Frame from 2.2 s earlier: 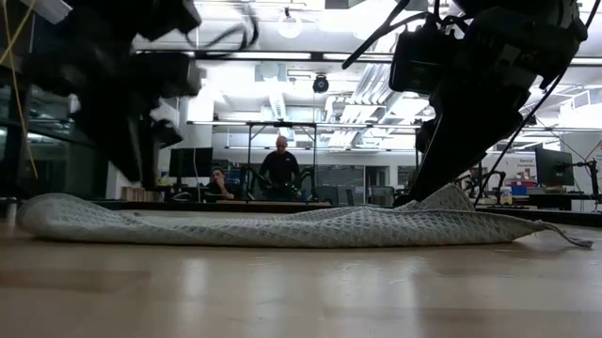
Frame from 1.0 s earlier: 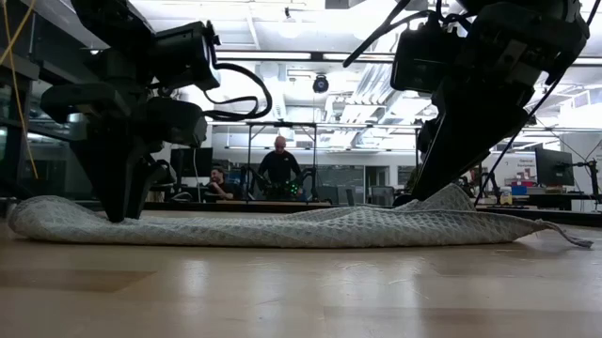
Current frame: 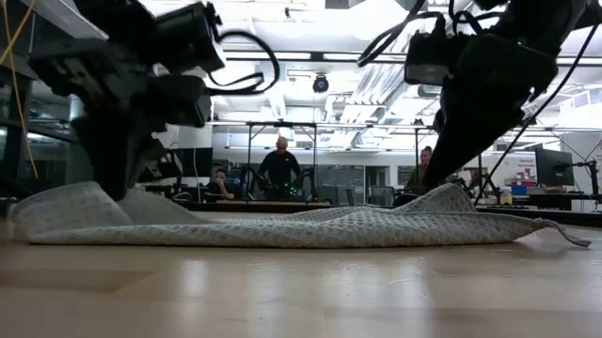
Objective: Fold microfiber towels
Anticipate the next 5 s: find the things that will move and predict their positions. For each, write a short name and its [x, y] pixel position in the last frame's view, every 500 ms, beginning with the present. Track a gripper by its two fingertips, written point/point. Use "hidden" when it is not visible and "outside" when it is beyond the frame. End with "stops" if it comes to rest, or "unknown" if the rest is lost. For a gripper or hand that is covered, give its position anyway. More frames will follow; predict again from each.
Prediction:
grey waffle-weave towel: [277, 223] [242, 198] [249, 208] [296, 245] [296, 246] [296, 246] [298, 244] [300, 238] [305, 232] [314, 229] [314, 228]
robot's left gripper: [115, 198]/[115, 197] [63, 112]/[63, 112] outside outside outside [152, 215]/[145, 215] [180, 222]/[179, 223] [186, 221]/[184, 222] [194, 218]/[193, 219] [211, 209]/[210, 210] [227, 175]/[226, 174]
robot's right gripper: [427, 182]/[425, 184] [428, 182]/[428, 184] [429, 177]/[429, 182] [428, 174]/[429, 180] [418, 194]/[419, 197] [382, 204]/[386, 205] [361, 198]/[367, 199] [358, 229]/[364, 230] [372, 227]/[379, 226] [376, 218]/[382, 217] [350, 179]/[356, 181]

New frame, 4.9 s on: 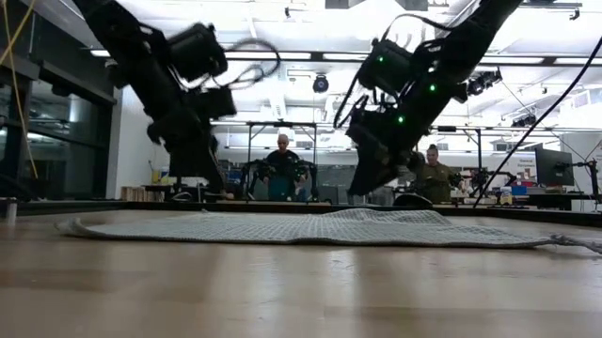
robot's left gripper: [225, 185]/[223, 185] [248, 142]/[250, 141] [263, 171]/[268, 170] [274, 185]/[269, 186] [267, 187]/[259, 189] [298, 163]/[295, 162] [303, 162]/[305, 158] [312, 201]/[315, 198] [320, 200]/[324, 197] [316, 201]/[320, 197] [247, 196]/[247, 199]
robot's right gripper: [353, 190]/[359, 191] [339, 161]/[345, 165] [335, 154]/[342, 160] [343, 161]/[345, 164] [344, 170]/[342, 167] [317, 165]/[318, 165] [319, 168]/[324, 169] [317, 167]/[322, 169] [316, 184]/[321, 185] [312, 188]/[318, 190] [347, 197]/[350, 196]

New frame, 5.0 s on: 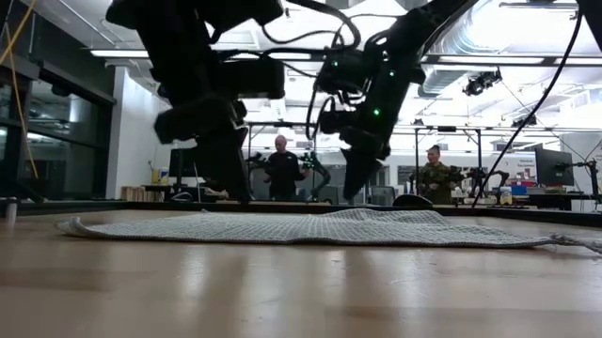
robot's left gripper: [247, 196]/[247, 199] [194, 192]/[191, 194] [173, 204]/[169, 205] [176, 206]/[171, 207] [164, 216]/[160, 217] [164, 216]/[159, 217] [168, 213]/[162, 215] [176, 206]/[171, 206] [167, 218]/[162, 219] [167, 222]/[162, 222] [163, 223]/[161, 223]
robot's right gripper: [347, 197]/[350, 196] [366, 180]/[368, 181] [397, 190]/[397, 190] [424, 207]/[423, 205] [430, 210]/[428, 208] [434, 211]/[429, 208] [441, 223]/[435, 221] [440, 223]/[434, 221] [434, 222]/[429, 220] [436, 231]/[432, 229] [433, 231]/[430, 230]

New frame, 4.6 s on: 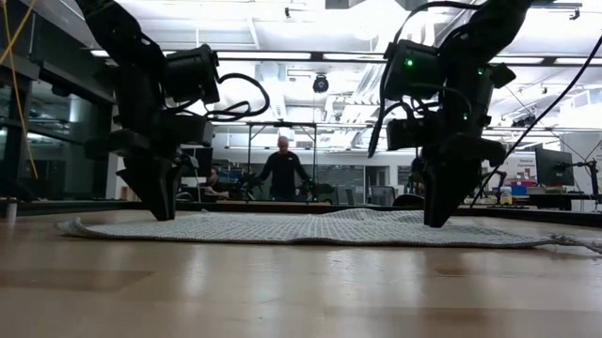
grey waffle-weave towel: [314, 228] [314, 227] [312, 217] [310, 201] [307, 184] [302, 164] [296, 141] [321, 184] [326, 208] [328, 213] [326, 216]
robot's left gripper: [167, 222]/[162, 222] [162, 223]/[161, 223] [160, 216]/[160, 216] [185, 164]/[185, 164] [203, 123]/[203, 123] [203, 91]/[203, 91] [151, 32]/[151, 32] [189, 143]/[188, 143] [203, 156]/[201, 156] [214, 175]/[212, 175] [225, 201]/[224, 203]
robot's right gripper: [434, 231]/[430, 229] [432, 231]/[430, 230] [432, 223]/[432, 223] [417, 183]/[417, 183] [406, 155]/[406, 154] [412, 117]/[412, 117] [441, 27]/[441, 27] [434, 134]/[435, 133] [414, 161]/[418, 158] [410, 165]/[414, 165] [429, 197]/[433, 196]

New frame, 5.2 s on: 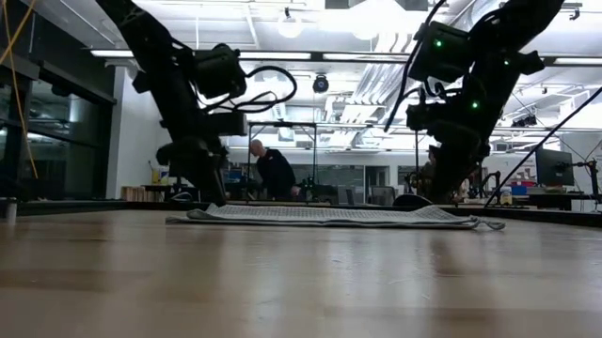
grey waffle-weave towel: [326, 216] [326, 216] [326, 217] [322, 221] [308, 222] [297, 222] [297, 222] [297, 224] [294, 224] stops
robot's left gripper: [222, 203]/[221, 205] [199, 217]/[197, 218] [182, 224]/[179, 223] [144, 232]/[139, 232] [148, 212]/[142, 210] [155, 212]/[155, 212] [142, 234]/[142, 234] [171, 233]/[171, 233] [216, 221]/[216, 221] [210, 225]/[210, 225] [244, 177]/[242, 177]
robot's right gripper: [433, 200]/[435, 200] [437, 221]/[438, 221] [439, 227]/[439, 227] [468, 232]/[468, 232] [453, 228]/[453, 228] [442, 226]/[442, 226] [437, 224]/[437, 224] [418, 218]/[418, 218] [407, 209]/[407, 209] [415, 212]/[415, 212] [419, 180]/[419, 180]

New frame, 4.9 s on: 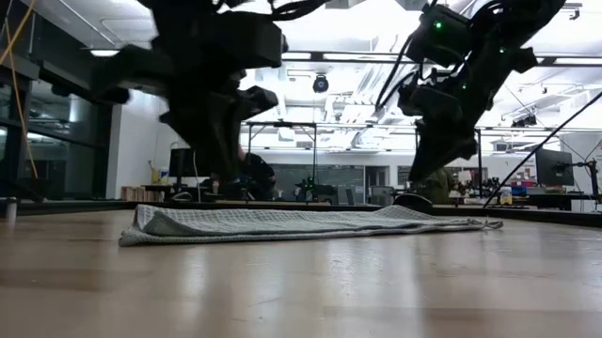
grey waffle-weave towel: [290, 223] [290, 223] [290, 223] [290, 224] [286, 226] [285, 232] [305, 237] [303, 238] [303, 240] [309, 240] [315, 241]
robot's left gripper: [234, 180]/[232, 181] [234, 186]/[232, 186] [219, 197]/[217, 197] [189, 231]/[187, 231] [189, 231]/[187, 231] [206, 267]/[204, 267] [240, 273]/[240, 273] [233, 277]/[233, 278] [233, 276]/[233, 276] [267, 248]/[267, 248] [297, 216]/[296, 216]
robot's right gripper: [412, 181]/[412, 181] [423, 179]/[424, 179] [421, 183]/[421, 183] [424, 214]/[424, 214] [422, 227]/[422, 227] [410, 222]/[410, 222] [398, 223]/[398, 223] [357, 218]/[357, 218] [330, 208]/[330, 208] stops

